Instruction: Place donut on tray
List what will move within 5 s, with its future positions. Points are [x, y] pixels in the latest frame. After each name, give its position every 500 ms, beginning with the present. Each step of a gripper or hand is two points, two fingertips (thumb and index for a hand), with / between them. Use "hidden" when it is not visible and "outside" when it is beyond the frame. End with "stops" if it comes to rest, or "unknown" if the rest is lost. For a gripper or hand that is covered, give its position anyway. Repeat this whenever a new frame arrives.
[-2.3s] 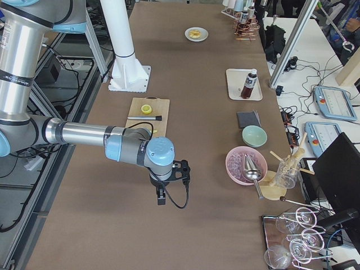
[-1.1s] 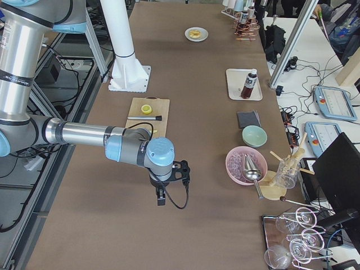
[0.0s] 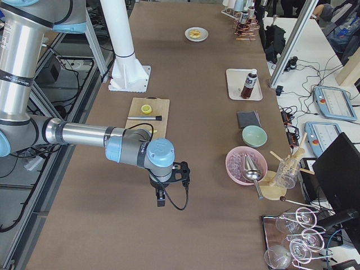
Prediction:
white plate: [196, 34] [196, 34] [196, 34] [196, 34] [196, 34] [196, 34] [196, 34] [199, 35] [207, 39] [216, 43] [225, 48]
yellow donut: [195, 34] [195, 34] [195, 34] [195, 34] [195, 34] [195, 34] [195, 34] [197, 35] [205, 39] [213, 43] [223, 49]
right gripper: outside outside outside [200, 19]/[200, 17] [200, 23]/[200, 21] [200, 28]/[200, 25] [200, 31]/[200, 28] [201, 32]/[201, 30] [208, 34]/[208, 33] [214, 37]/[214, 35] [221, 42]/[221, 40]

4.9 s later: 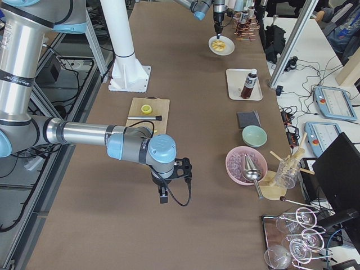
white plate: [222, 46] [235, 55] [240, 64] [245, 73] [244, 76] stops
yellow donut: [219, 46] [232, 56] [238, 66] [242, 75] [242, 78] stops
right gripper: [218, 39]/[218, 37] [227, 49]/[226, 48] [232, 59]/[230, 57] [236, 68]/[234, 67] [236, 69]/[233, 69] [236, 66]/[230, 65] [231, 53]/[225, 51] [216, 36]/[216, 33] [210, 26]/[210, 23] [204, 15]/[204, 14] [197, 6]/[198, 4]
hand on the left: [318, 20]/[315, 21] [318, 20]/[315, 21] [318, 20]/[315, 21] [318, 20]/[315, 21] [318, 20]/[315, 22] [317, 17]/[314, 19] [314, 13]/[312, 15] [316, 13]/[312, 16] [316, 15]/[313, 16] stops

